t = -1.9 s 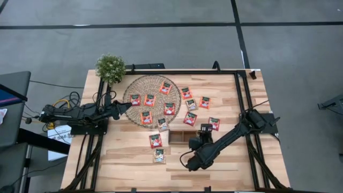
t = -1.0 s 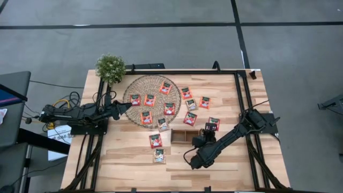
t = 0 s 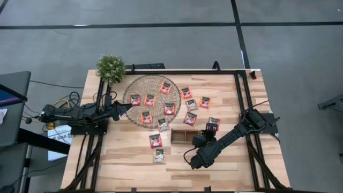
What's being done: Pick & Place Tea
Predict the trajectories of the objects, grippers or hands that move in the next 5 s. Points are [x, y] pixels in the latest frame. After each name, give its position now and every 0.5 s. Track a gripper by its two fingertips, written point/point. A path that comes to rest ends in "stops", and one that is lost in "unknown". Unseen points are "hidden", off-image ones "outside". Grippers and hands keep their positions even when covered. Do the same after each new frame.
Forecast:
robot's left gripper: [132, 105]/[133, 106] [132, 105]/[133, 106] [132, 105]/[133, 106] [132, 105]/[132, 105] [131, 102]/[132, 103] [129, 99]/[129, 100] [139, 107]/[139, 109] [148, 130]/[150, 133] [149, 140]/[151, 143] [160, 143]/[160, 147] [163, 148]/[163, 152]
robot's right gripper: [208, 132]/[209, 129] [210, 133]/[210, 129] [210, 127]/[211, 124] [209, 126]/[209, 125] [222, 123]/[222, 123] [222, 132]/[222, 132] [230, 129]/[230, 129] [223, 130]/[223, 130] [221, 124]/[221, 124] stops

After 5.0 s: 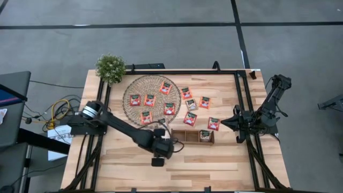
beige tea bag: hidden hidden hidden hidden hidden [169, 149] [178, 143] [192, 132] [204, 124] [204, 122] [204, 121]
robot's left gripper: [163, 148]/[163, 152] [163, 148]/[162, 152] [163, 148]/[163, 152] [162, 150]/[162, 153] [162, 150]/[162, 150] [164, 145]/[164, 145] [189, 135]/[189, 135] [199, 127]/[199, 127] [206, 121]/[206, 121] [206, 119]/[206, 119] [206, 116]/[206, 116]
robot's right gripper: [221, 122]/[221, 122] [221, 122]/[221, 122] [221, 122]/[221, 122] [221, 122]/[221, 122] [221, 122]/[221, 122] [220, 123]/[220, 123] [220, 123]/[220, 122] [221, 122]/[221, 122] [222, 120]/[222, 120] [221, 116]/[221, 116] [218, 119]/[218, 116]

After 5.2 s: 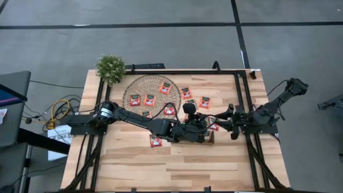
beige tea bag: [204, 120] [203, 120] [203, 119] [203, 119] [203, 120] [203, 119] [203, 119] [207, 125] [208, 132] [207, 135] [206, 135]
robot's left gripper: [206, 115]/[206, 115] [204, 113]/[204, 113] [204, 114]/[204, 114] [204, 115]/[204, 115] [204, 115]/[204, 115] [203, 113]/[204, 115] [191, 104]/[193, 107] [184, 111]/[185, 114] [165, 118]/[167, 120] [161, 124]/[164, 126] [161, 126]/[163, 128]
robot's right gripper: [214, 122]/[213, 117] [206, 119]/[207, 112] [204, 115]/[205, 110] [204, 115]/[204, 115] [204, 115]/[204, 115] [204, 115]/[204, 115] [206, 114]/[206, 114] [213, 124]/[213, 124] [212, 132]/[212, 132] [210, 135]/[210, 135] [208, 134]/[208, 134]

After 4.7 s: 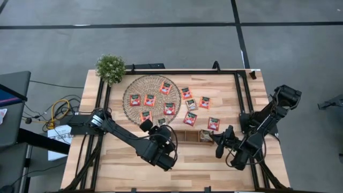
robot's left gripper: [161, 125]/[163, 127] [161, 126]/[163, 128] [161, 126]/[163, 128] [161, 126]/[163, 128] [160, 126]/[163, 128] [161, 126]/[163, 128] [160, 122]/[162, 124] [145, 109]/[147, 111] [137, 105]/[139, 107] [134, 103]/[136, 105] [136, 100]/[138, 102]
robot's right gripper: [209, 135]/[209, 135] [208, 134]/[208, 134] [208, 134]/[208, 134] [207, 136]/[209, 133] [209, 133]/[212, 129] [205, 125]/[206, 123] [199, 112]/[200, 110] [196, 100]/[197, 98] [192, 104]/[193, 101] [190, 100]/[192, 97] [191, 101]/[195, 96]

